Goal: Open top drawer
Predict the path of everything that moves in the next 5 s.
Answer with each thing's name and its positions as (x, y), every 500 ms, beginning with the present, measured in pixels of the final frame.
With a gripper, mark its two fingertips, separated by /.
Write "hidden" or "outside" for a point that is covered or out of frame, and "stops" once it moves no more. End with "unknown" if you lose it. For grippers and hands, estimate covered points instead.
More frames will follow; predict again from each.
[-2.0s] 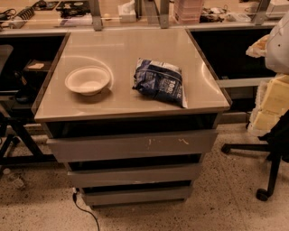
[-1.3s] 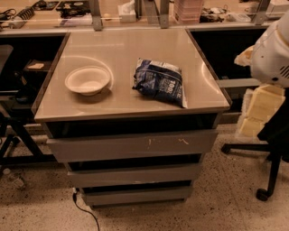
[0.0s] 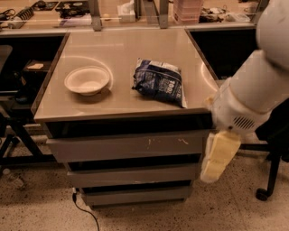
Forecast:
gray top drawer: (133, 137) (133, 137) (133, 137) (133, 137) (133, 137) (133, 137) (133, 137) (133, 137) (133, 139) (133, 143) (133, 149)
robot gripper with yellow fingers: (204, 104)/(208, 180) (179, 134)/(180, 203) (169, 142)/(168, 204) (166, 138)/(162, 196) (163, 134)/(157, 187) (163, 132)/(157, 179) (161, 130)/(156, 175) (160, 131)/(155, 175) (160, 136)/(156, 180) (163, 142)/(159, 188) (172, 150)/(168, 203)

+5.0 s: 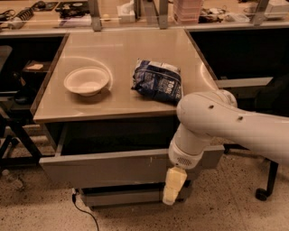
gray top drawer: (133, 149) (134, 151) (134, 151) (134, 151) (134, 151) (134, 151) (134, 151) (134, 151) (134, 153) (133, 155) (134, 161)
robot gripper with yellow fingers: (172, 150)/(168, 203) (182, 157)/(178, 216) (182, 153)/(177, 212) (178, 148)/(173, 206) (173, 148)/(169, 202) (170, 149)/(166, 199) (169, 152)/(166, 201) (168, 154)/(166, 203) (168, 157)/(167, 206) (172, 161)/(171, 212) (184, 171)/(185, 223)

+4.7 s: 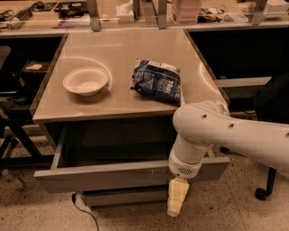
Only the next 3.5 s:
gray top drawer: (133, 156) (134, 163) (135, 166) (135, 166) (135, 167) (135, 169) (135, 172) (135, 176)
robot gripper with yellow fingers: (173, 162)/(173, 214) (189, 176)/(191, 227) (193, 178)/(195, 229) (191, 177)/(192, 229) (191, 183)/(194, 229) (192, 190)/(197, 229) (195, 194)/(200, 229) (201, 199)/(207, 229)

